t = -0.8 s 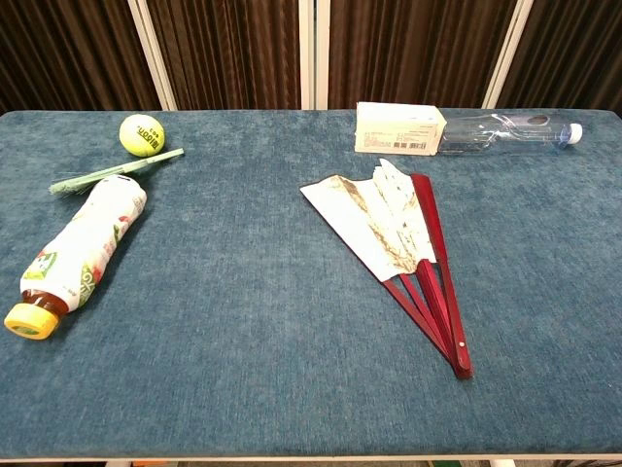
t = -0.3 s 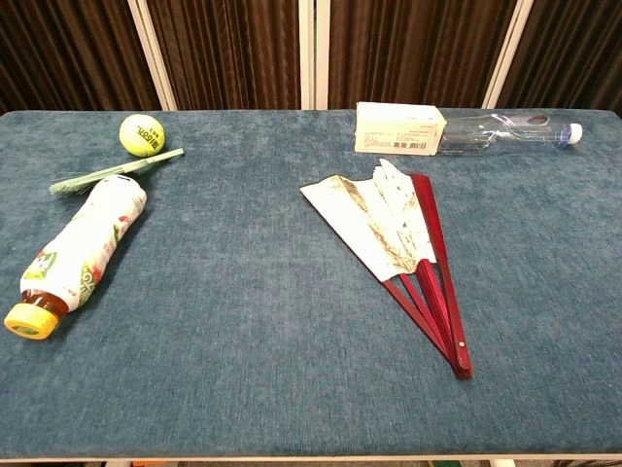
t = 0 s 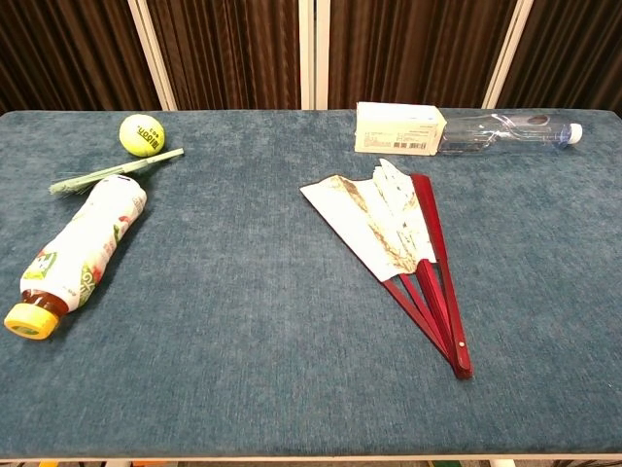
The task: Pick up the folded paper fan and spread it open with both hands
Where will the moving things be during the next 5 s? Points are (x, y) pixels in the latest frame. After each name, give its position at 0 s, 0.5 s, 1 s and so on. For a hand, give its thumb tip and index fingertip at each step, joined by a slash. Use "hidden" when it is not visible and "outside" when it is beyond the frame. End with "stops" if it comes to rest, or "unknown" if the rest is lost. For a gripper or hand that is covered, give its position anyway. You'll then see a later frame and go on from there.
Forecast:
paper folding fan with red ribs: (398, 243) (398, 243) (398, 243) (369, 232) (350, 202) (335, 146) (326, 64) (296, 58) (276, 52) (272, 55) (272, 49)
left robot hand: outside outside outside outside outside outside (186, 129)/(199, 73) (248, 96)/(221, 59) (253, 72)/(213, 60) (234, 86)/(194, 78) (181, 108)/(155, 83)
right robot hand: outside (522, 243)/(481, 178) (459, 254)/(419, 202) (410, 236)/(384, 212) (380, 198)/(362, 189) (357, 130)/(340, 114) (340, 30)/(326, 0) (292, 16)/(281, 0) (262, 8)/(255, 0) outside outside

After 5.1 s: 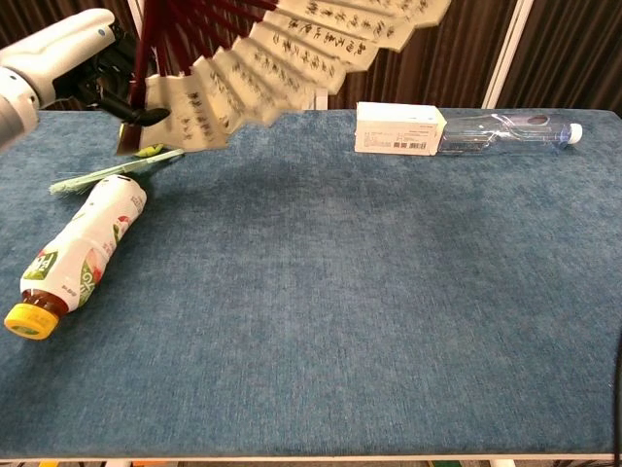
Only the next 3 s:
paper folding fan with red ribs: (272, 47) (296, 31) (342, 44) (355, 118) (374, 194) (386, 223) (394, 241)
left robot hand: (168, 113)/(146, 83) (159, 108)/(144, 86) (167, 112)/(151, 91) (175, 155)/(162, 139) (192, 222)/(238, 134) (185, 207)/(228, 109) (180, 198)/(222, 94)
right robot hand: outside outside outside (507, 98)/(487, 80) (530, 202)/(472, 113) (565, 223)/(498, 117) (587, 235)/(514, 120)

